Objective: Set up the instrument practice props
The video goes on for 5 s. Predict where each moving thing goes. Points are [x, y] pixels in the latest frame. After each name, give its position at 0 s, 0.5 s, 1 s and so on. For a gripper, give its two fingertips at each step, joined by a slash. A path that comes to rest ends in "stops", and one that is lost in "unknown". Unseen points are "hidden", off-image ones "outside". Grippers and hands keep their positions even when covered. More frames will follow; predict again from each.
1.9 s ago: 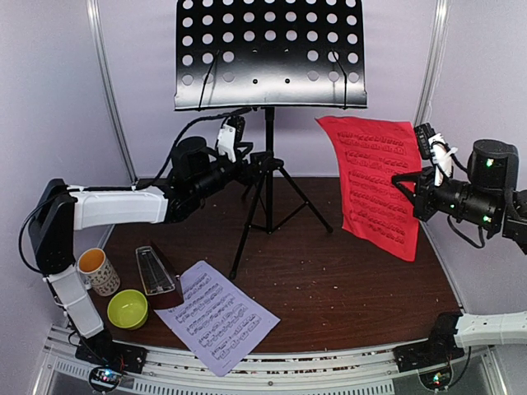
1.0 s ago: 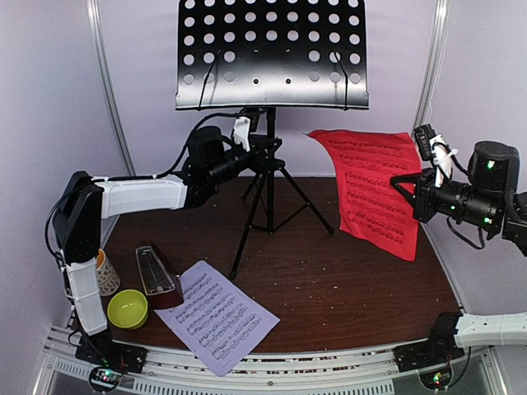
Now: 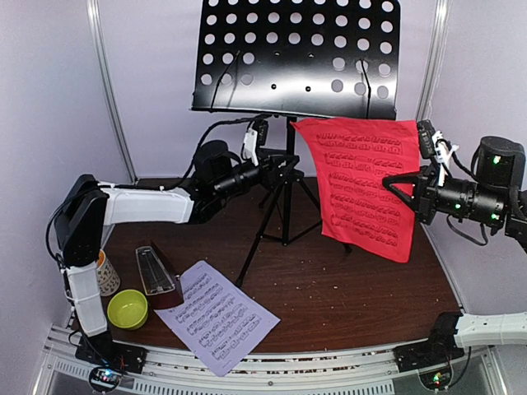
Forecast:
red sheet music: [362, 183] [354, 178] [341, 128] [328, 57] [320, 49] [315, 51] [311, 51] [308, 53] [299, 56] [290, 51] [275, 52]
left gripper: [299, 158]/[291, 153] [241, 160]/[224, 157] [187, 138]/[168, 136] [185, 87]/[164, 79] [229, 79]/[207, 68] [236, 69]/[218, 61] [234, 73]/[224, 67] [233, 74]/[228, 71] stops
right gripper: [382, 181]/[386, 179] [378, 177]/[382, 175] [372, 114]/[377, 113] [356, 30]/[361, 30] [345, 23]/[350, 23] [342, 28]/[347, 28] [339, 30]/[344, 30] [337, 32]/[342, 32] [328, 34]/[333, 34] [320, 29]/[324, 29] [297, 27]/[301, 27]

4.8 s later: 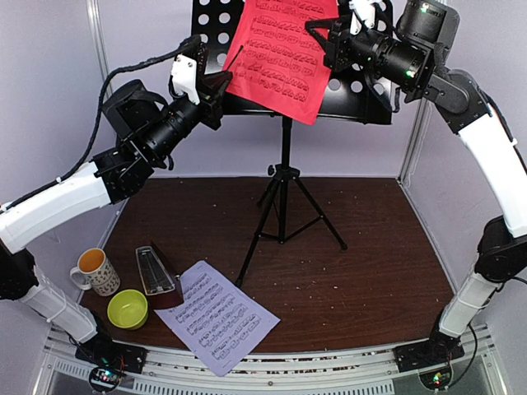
red sheet music: [281, 49] [262, 58] [251, 51] [247, 66] [246, 67] [243, 67] [241, 56] [240, 49] stops
left gripper: [232, 74]/[230, 72] [234, 74]/[231, 72] [235, 74]/[232, 72] [235, 74]/[232, 72] [236, 74]/[230, 71] [240, 70]/[219, 59] [240, 36]/[219, 27] [239, 13]/[217, 5] [239, 10]/[211, 2] [211, 67]/[181, 55] [196, 174]/[175, 152]
right gripper: [305, 25]/[309, 25] [280, 32]/[284, 31] [274, 21]/[278, 19] [263, 39]/[270, 22] [256, 44]/[270, 24] [265, 56]/[279, 28] [271, 56]/[300, 24] [279, 54]/[318, 20] [290, 50]/[329, 19] [286, 107]/[316, 76] [274, 206]/[293, 165]

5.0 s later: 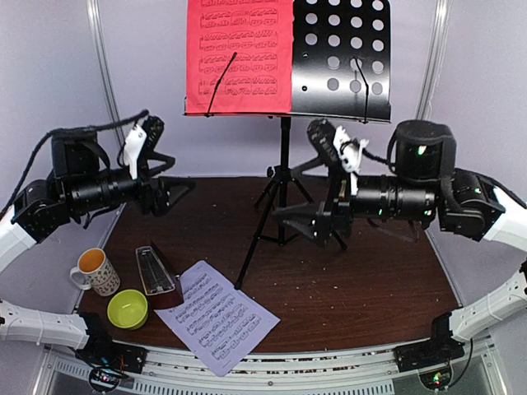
lavender sheet music: [217, 317] [217, 317] [217, 317] [217, 317] [215, 317] [212, 315] [210, 315] [212, 318] [218, 317] [242, 313] [277, 283]
wooden metronome: [160, 276] [160, 276] hidden [160, 276] [160, 276] [160, 276] [160, 276] [160, 276] hidden [168, 278] [171, 278]
left gripper: [195, 183]/[175, 160] [215, 277]/[200, 256] [217, 300]/[210, 290] [219, 309]/[213, 303] [223, 312]/[217, 306] [224, 313]/[218, 307] [224, 309]/[218, 303] [221, 297]/[214, 291] [218, 288]/[209, 282] [220, 284]/[207, 273] [226, 279]/[203, 253]
right gripper: [273, 214]/[291, 172] [278, 279]/[298, 258] [268, 318]/[275, 309] [266, 322]/[273, 315] [255, 315]/[265, 310] [244, 303]/[252, 298] [238, 300]/[245, 297] [241, 317]/[245, 314] [249, 323]/[253, 320] [272, 314]/[276, 310] [303, 297]/[306, 295]

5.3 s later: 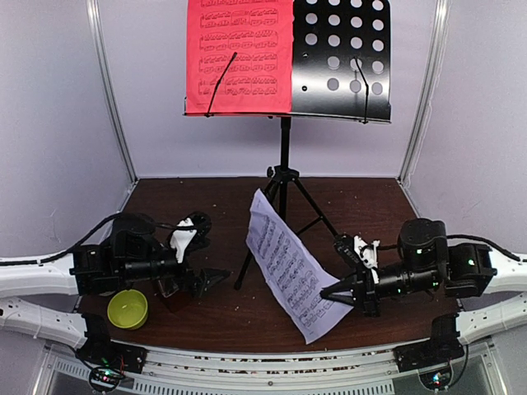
lavender sheet music: [291, 269] [282, 280] [279, 271] [280, 265] [292, 275] [285, 281] [282, 292] [284, 293] [288, 290] [298, 250] [319, 203]
left gripper: [231, 273]/[210, 242] [237, 268]/[222, 232] [238, 263]/[229, 244] [241, 260]/[236, 256] [248, 270]/[244, 266] [239, 275]/[235, 271] [233, 275]/[229, 271] [239, 276]/[236, 272] [244, 275]/[241, 271] [227, 256]/[215, 229] [253, 227]/[241, 192]
right gripper: [320, 294]/[324, 291] [330, 303]/[333, 300] [326, 299]/[332, 297] [319, 294]/[329, 290] [305, 282]/[323, 274] [323, 288]/[335, 279] [335, 294]/[345, 294] [312, 283]/[322, 282] [295, 275]/[301, 274] [317, 247]/[322, 244] [348, 203]/[352, 200]

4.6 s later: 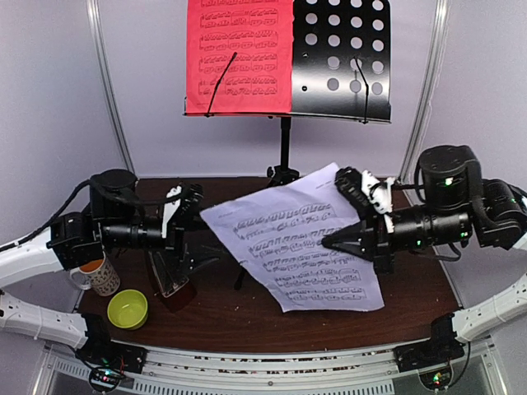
lavender sheet music: [300, 244] [322, 196] [342, 141] [353, 97] [364, 73] [332, 31] [301, 19] [297, 20] [294, 22] [295, 32] [296, 34]
left gripper: [224, 253]/[211, 222] [257, 223]/[246, 187] [284, 151]/[277, 137] [305, 90]/[298, 86] [315, 63]/[309, 60] [292, 19]/[287, 17] [269, 13]/[264, 11] [264, 13]/[260, 12] [263, 15]/[258, 13] [263, 25]/[258, 23] [264, 27]/[260, 25]
right gripper: [321, 242]/[325, 239] [352, 196]/[357, 194] [376, 146]/[381, 144] [388, 98]/[393, 97] [398, 64]/[403, 63] [380, 11]/[386, 10] [370, 21]/[378, 20] [361, 50]/[368, 46] [352, 71]/[359, 66] [353, 77]/[357, 74] [354, 76]/[358, 74]

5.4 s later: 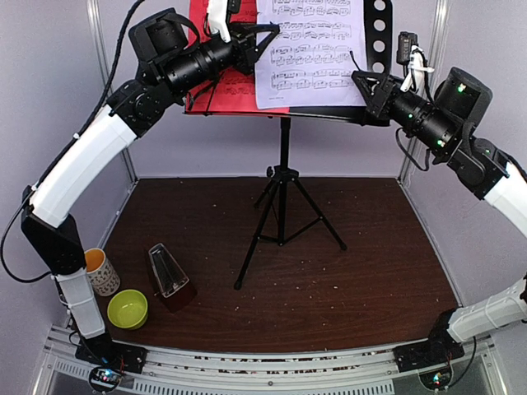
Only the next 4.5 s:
lavender sheet music: [311, 37] [323, 43] [333, 49] [333, 49] [336, 46] [340, 46] [341, 50] stops
left gripper: [280, 28]/[275, 26] [294, 32]/[288, 30] [306, 37]/[299, 34] [303, 39]/[293, 35] [296, 38]/[291, 35] [299, 41]/[294, 39] [302, 44]/[297, 42] [305, 48]/[293, 42] [284, 48]/[260, 38] [228, 84]/[198, 71]
right gripper: [352, 75]/[355, 72] [351, 75]/[354, 72] [350, 75]/[354, 72] [350, 75]/[354, 72] [350, 75]/[354, 72] [351, 75]/[355, 72] [349, 75]/[354, 72] [350, 71]/[360, 71] [363, 69]/[382, 71] [384, 95]/[411, 94]

